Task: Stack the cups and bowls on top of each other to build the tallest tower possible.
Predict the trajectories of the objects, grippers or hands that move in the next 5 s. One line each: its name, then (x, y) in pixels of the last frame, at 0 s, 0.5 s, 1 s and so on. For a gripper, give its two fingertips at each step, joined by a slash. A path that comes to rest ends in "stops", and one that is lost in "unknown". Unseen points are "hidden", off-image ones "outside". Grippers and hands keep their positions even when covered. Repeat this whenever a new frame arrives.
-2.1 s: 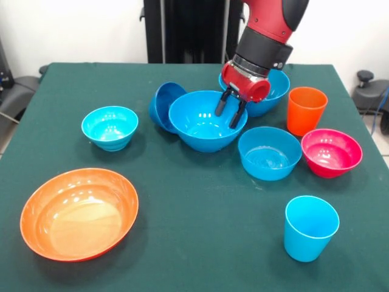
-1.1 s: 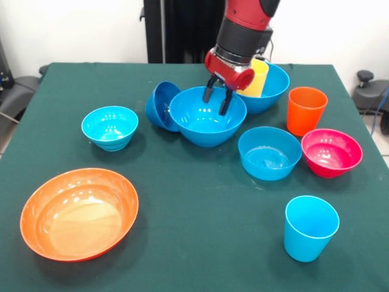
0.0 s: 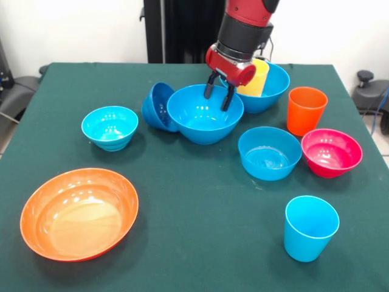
gripper: (222, 109)/(209, 99) (219, 108)/(207, 99) (214, 100)/(202, 90) (212, 89)/(200, 79) (216, 87)/(203, 77) (216, 88)/(203, 78) (214, 89)/(201, 80) (205, 88)/(193, 79) (204, 89)/(192, 79) (207, 89)/(195, 79) (208, 91)/(196, 81)

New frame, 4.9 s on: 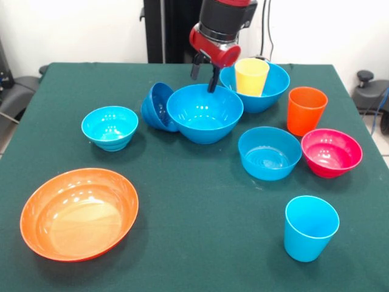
gripper: (209, 91)/(196, 81) (207, 92)/(195, 82) (200, 91)/(188, 81) (199, 91)/(188, 81) (198, 91)/(186, 80) (197, 93)/(186, 83) (197, 95)/(186, 84) (197, 95)/(185, 85) (198, 100)/(186, 90) (199, 106)/(187, 96) (198, 107)/(186, 97)

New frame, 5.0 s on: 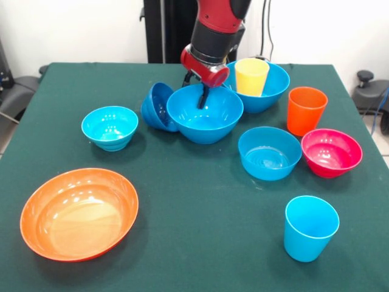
small dark blue bowl: (162, 108) (162, 108) (160, 107) (160, 107) (160, 107) (160, 107) (160, 107) (160, 107) (159, 107) (155, 108) (153, 110)
gripper: (198, 107)/(187, 97) (196, 112)/(184, 102) (193, 119)/(181, 110) (193, 119)/(181, 110) (193, 119)/(181, 110) (193, 119)/(181, 110) (193, 119)/(181, 110) (192, 119)/(180, 110) (189, 118)/(180, 111) (185, 116)/(180, 112) (185, 116)/(180, 112)

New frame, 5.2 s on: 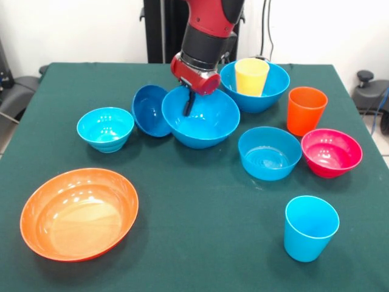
large blue bowl: (201, 116) (206, 112) (206, 109) (208, 102) (212, 85) (214, 75) (225, 66) (237, 44) (249, 30) (266, 24) (282, 22)
gripper: (184, 114)/(180, 111) (181, 102)/(181, 102) (181, 99)/(181, 99) (182, 97)/(182, 97) (187, 75)/(187, 75) (189, 64)/(189, 64) (198, 60)/(198, 60) (211, 33)/(211, 33) (218, 20)/(218, 20) (238, 16)/(238, 16) (255, 14)/(255, 14)

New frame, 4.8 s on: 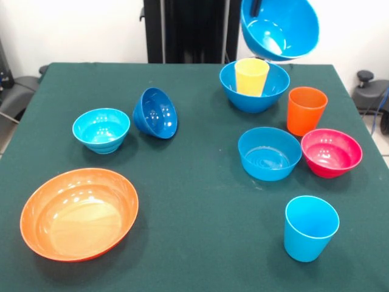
large blue bowl: (280, 22) (286, 21) (285, 24) (284, 31) (278, 34) (279, 37) (280, 40) (281, 43) (282, 45) (281, 44) (280, 42)
gripper: (252, 15)/(252, 15) (257, 14)/(257, 14) (257, 16)/(257, 16) (256, 24)/(256, 24) (252, 27)/(252, 27) (252, 29)/(252, 29) (253, 31)/(253, 31) (254, 35)/(254, 35) (255, 38)/(255, 38) (254, 37)/(254, 37) (253, 34)/(253, 34)

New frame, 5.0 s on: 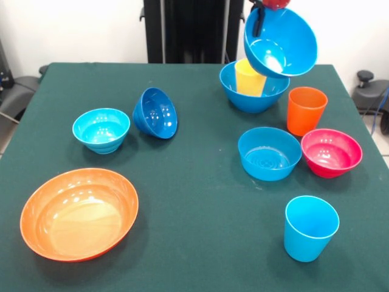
large blue bowl: (280, 43) (277, 41) (273, 41) (273, 42) (273, 44) (271, 51) (265, 54) (264, 56) (265, 56) (267, 55) (270, 49)
gripper: (254, 34)/(254, 34) (251, 33)/(251, 33) (248, 35)/(248, 35) (247, 36)/(247, 36) (247, 38)/(247, 38) (244, 46)/(244, 46) (241, 49)/(241, 49) (240, 50)/(240, 50) (241, 50)/(241, 50) (243, 49)/(243, 49) (244, 44)/(244, 44)

